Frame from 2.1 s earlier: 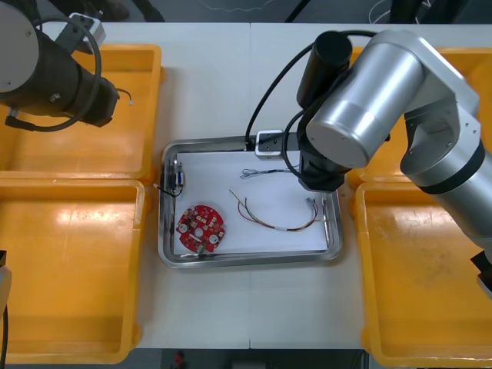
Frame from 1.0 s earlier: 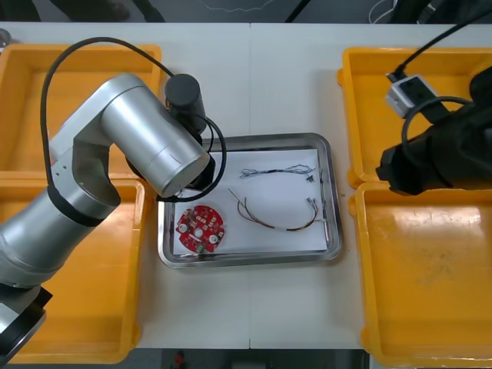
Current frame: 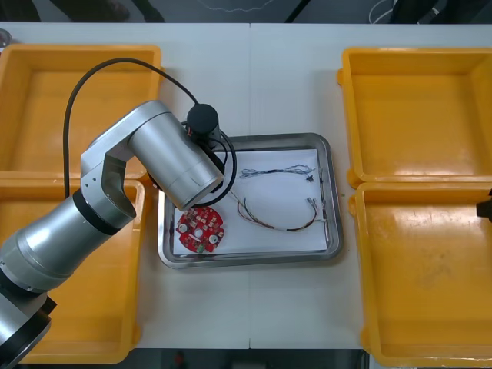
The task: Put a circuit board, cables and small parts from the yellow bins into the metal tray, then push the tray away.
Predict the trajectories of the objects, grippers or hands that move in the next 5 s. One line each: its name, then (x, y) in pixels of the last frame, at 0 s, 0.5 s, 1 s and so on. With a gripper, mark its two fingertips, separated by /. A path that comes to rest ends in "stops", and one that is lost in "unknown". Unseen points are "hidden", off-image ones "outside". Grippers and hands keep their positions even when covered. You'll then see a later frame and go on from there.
robot's left gripper: (209, 179)/(185, 176) (201, 176)/(176, 174) (172, 139)/(143, 140) (106, 148)/(77, 148) (57, 174)/(27, 177) (34, 214)/(2, 217) (29, 223)/outside stops
robot's right gripper: (479, 211)/outside (482, 221)/outside (481, 221)/outside (443, 225)/(474, 218) (358, 233)/(381, 214) (299, 232)/(312, 204) (261, 259)/(263, 229) (246, 268)/(246, 240) (250, 268)/(248, 242) (250, 268)/(248, 242) (247, 258)/(246, 250)

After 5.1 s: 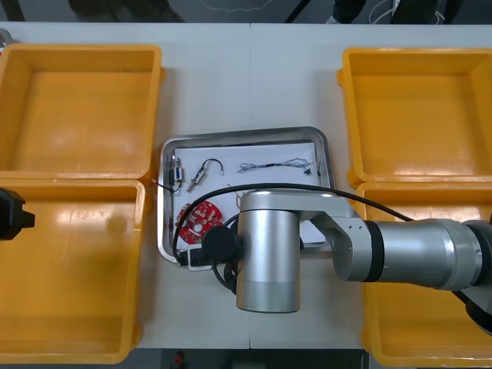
metal tray with white liner: (248, 194) (246, 183) (249, 159) (247, 138) (246, 118) (246, 100) (246, 85) (250, 76) stops
round red circuit board: (199, 224) (199, 213) (203, 186) (201, 161) (200, 141) (202, 123) (203, 108) (207, 98) stops
multicoloured cable: (274, 208) (272, 198) (276, 175) (273, 156) (271, 137) (272, 119) (272, 103) (275, 94) (275, 89) stops
thin grey bundled cable: (275, 165) (274, 156) (281, 136) hidden hidden hidden (275, 65) (278, 60) (278, 57) hidden hidden
small metal part with black wire: (203, 173) (202, 163) (209, 139) (208, 120) (208, 101) (209, 84) (210, 71) (213, 61) (213, 57) hidden hidden
small metal part with black wire: (175, 176) (174, 167) (182, 141) (183, 118) (184, 98) (185, 81) (186, 68) (189, 58) stops
robot's right gripper: (247, 257)/(246, 250) (246, 247)/(245, 240) (251, 220)/(251, 213) (241, 194)/(241, 187) (241, 173)/(241, 167) (241, 154)/(241, 148) (242, 136)/(243, 130) (244, 124)/(244, 118) (244, 122)/(244, 116) (244, 129)/(245, 106) (242, 144)/(246, 119)

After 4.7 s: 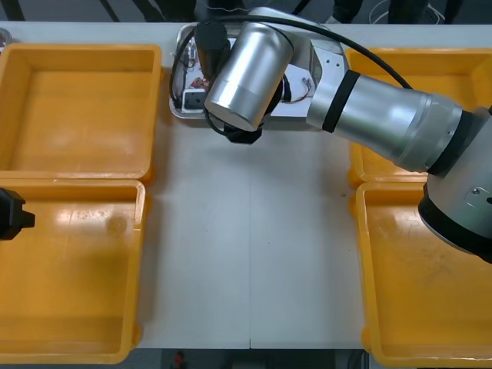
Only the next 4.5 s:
robot's right gripper: (240, 130)/(242, 106) (256, 156)/(262, 129) (307, 173)/(326, 154) (376, 190)/(403, 178) (444, 203)/(476, 199) (465, 207)/outside (475, 215)/outside (479, 224)/outside (479, 225)/outside unknown

